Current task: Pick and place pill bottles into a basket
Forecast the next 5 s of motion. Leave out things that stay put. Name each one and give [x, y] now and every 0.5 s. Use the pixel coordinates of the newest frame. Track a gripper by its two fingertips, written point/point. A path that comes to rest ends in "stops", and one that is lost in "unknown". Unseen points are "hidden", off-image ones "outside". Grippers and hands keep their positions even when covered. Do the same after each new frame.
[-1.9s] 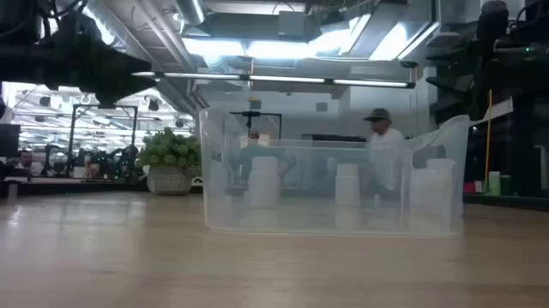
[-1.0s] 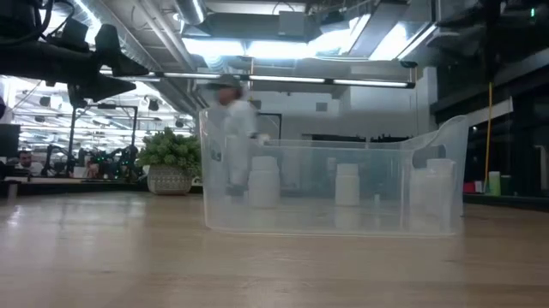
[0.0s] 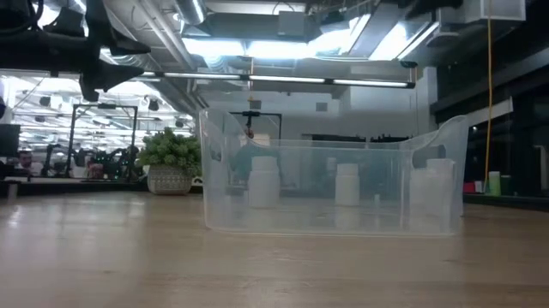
white pill bottle: [423, 189] [423, 189] [423, 189] [423, 189] [423, 189] [423, 189] [413, 177] [359, 68] [375, 13] [368, 56] [361, 98]
robot's left gripper: [145, 70]/[151, 51] [151, 77]/[154, 57] [151, 85]/[155, 66] [150, 86]/[155, 67] [150, 87]/[155, 67] [150, 87]/[155, 66] [150, 86]/[155, 67] [151, 86]/[155, 67] [152, 97]/[156, 79] stops
robot's right gripper: [398, 11]/[405, 22] [412, 61]/[424, 70] [404, 110]/[418, 117] [422, 159]/[437, 164] [413, 175]/[427, 175] [412, 183]/[424, 182] [411, 172]/[415, 173] [360, 56]/[362, 64] outside/[383, 6] [370, 8]/[362, 27] [363, 50]/[357, 64]

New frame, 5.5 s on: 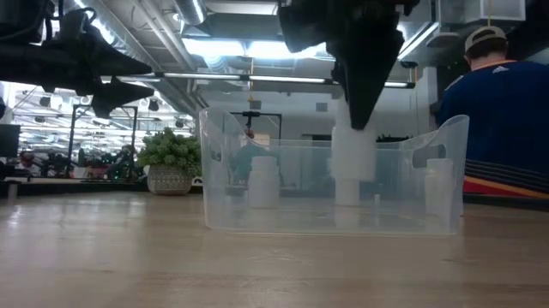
white pill bottle: [353, 141] [368, 175] [373, 179] stops
white pill bottle: [440, 187] [440, 187] [440, 187] [440, 187] [440, 187] [440, 187] [440, 187] [426, 149] [412, 110] [398, 71] hidden
robot's left gripper: [155, 92]/[151, 72] [154, 90]/[149, 71] [154, 90]/[149, 71] [154, 91]/[149, 73] [155, 97]/[153, 80] [154, 99]/[155, 82] [154, 105]/[157, 87] stops
robot's right gripper: [359, 128]/[357, 133] [372, 160]/[372, 161] [374, 153]/[375, 156] [342, 0]/[349, 21] outside [467, 72]/[463, 94] [433, 147]/[436, 160] [442, 176]/[439, 179] [443, 175]/[442, 177] [399, 55]/[398, 63] outside

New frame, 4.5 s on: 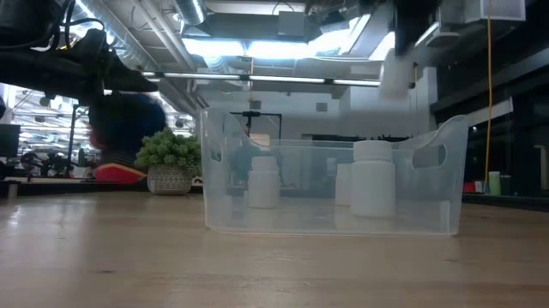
white pill bottle: [398, 71] hidden [362, 1] [321, 9] [300, 64] [299, 116] [316, 157] [323, 177] stops
robot's right gripper: [399, 55]/[398, 63] outside outside outside/[326, 2] [305, 26]/[306, 45] [301, 101]/[303, 109] [317, 147]/[316, 150] [322, 160]/[323, 163] [315, 37]/[319, 57] outside [356, 40]/[356, 52]

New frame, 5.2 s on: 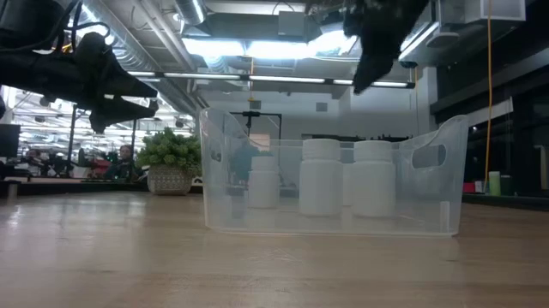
white pill bottle: [347, 185] [347, 185] [347, 185] [347, 185] [347, 184] [332, 159] [302, 85] [276, 3] hidden [264, 17] [263, 101]
robot's right gripper: [353, 89]/[354, 96] [351, 147]/[352, 151] [342, 164]/[344, 169] [338, 173]/[340, 177] [343, 174]/[344, 177] [332, 154]/[332, 158] [288, 56]/[289, 66] outside outside outside/[265, 12] [256, 89]/[260, 100]

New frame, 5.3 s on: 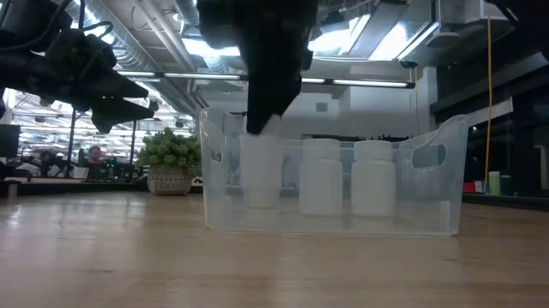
white pill bottle: [262, 151] [256, 169] [253, 175] [247, 175] stops
robot's left gripper: [154, 114]/[147, 96] [153, 114]/[147, 96] [154, 114]/[147, 96] [154, 114]/[147, 97] [154, 114]/[147, 97] [154, 117]/[149, 101] [155, 118]/[155, 101] [155, 122]/[157, 106] [154, 132]/[157, 115] [153, 136]/[157, 120] [153, 136]/[157, 120]
robot's right gripper: [253, 133]/[258, 139] [246, 148]/[252, 153] [243, 146]/[253, 154] [241, 85]/[253, 106] [278, 20]/[286, 38] [286, 29]/[290, 36] [292, 47]/[291, 57] [283, 78]/[283, 85] [272, 121]/[276, 128] [273, 133]/[278, 140] [266, 161]/[273, 168]

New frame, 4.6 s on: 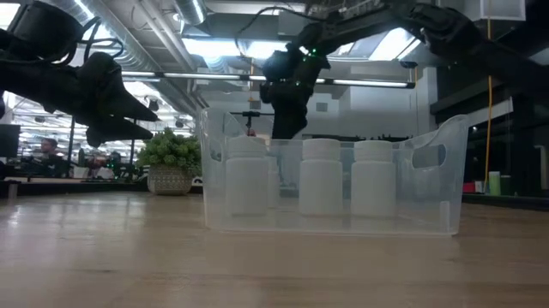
white pill bottle: [373, 179] [373, 179] [373, 179] [373, 179] [373, 179] [373, 179] [373, 179] [373, 179] [373, 179] [383, 164] [403, 186]
white pill bottle: [321, 177] [321, 177] [321, 177] [321, 177] [321, 177] [321, 177] [321, 177] [321, 177] [321, 177] [323, 164] [321, 189]
white pill bottle: [247, 175] [247, 175] [247, 175] [247, 175] [247, 175] [247, 175] [247, 175] [247, 175] [247, 175] [244, 163] [259, 190]
white pill bottle: [269, 182] [269, 182] [269, 182] [269, 182] [269, 182] [282, 158] [292, 55] [320, 34] [353, 39] [401, 159] [401, 171]
clear plastic basket: [333, 178] [333, 178] [333, 178] [333, 178] [333, 178] [333, 178] [333, 178] [333, 178] [333, 178] [343, 174] [343, 178]
robot's left gripper: [153, 136]/[157, 120] [153, 136]/[157, 120] [153, 136]/[157, 120] [153, 137]/[157, 120] [153, 136]/[157, 120] [153, 137]/[155, 120] [153, 137]/[153, 121] [151, 137]/[146, 122] stops
robot's right gripper: [273, 139]/[279, 147] [266, 166]/[273, 172] [260, 169]/[268, 174] [265, 179]/[272, 183] [266, 179]/[269, 182] [280, 157]/[282, 162] [289, 49]/[290, 61] outside outside/[356, 20] [409, 147]/[397, 152] [404, 169]/[394, 175]

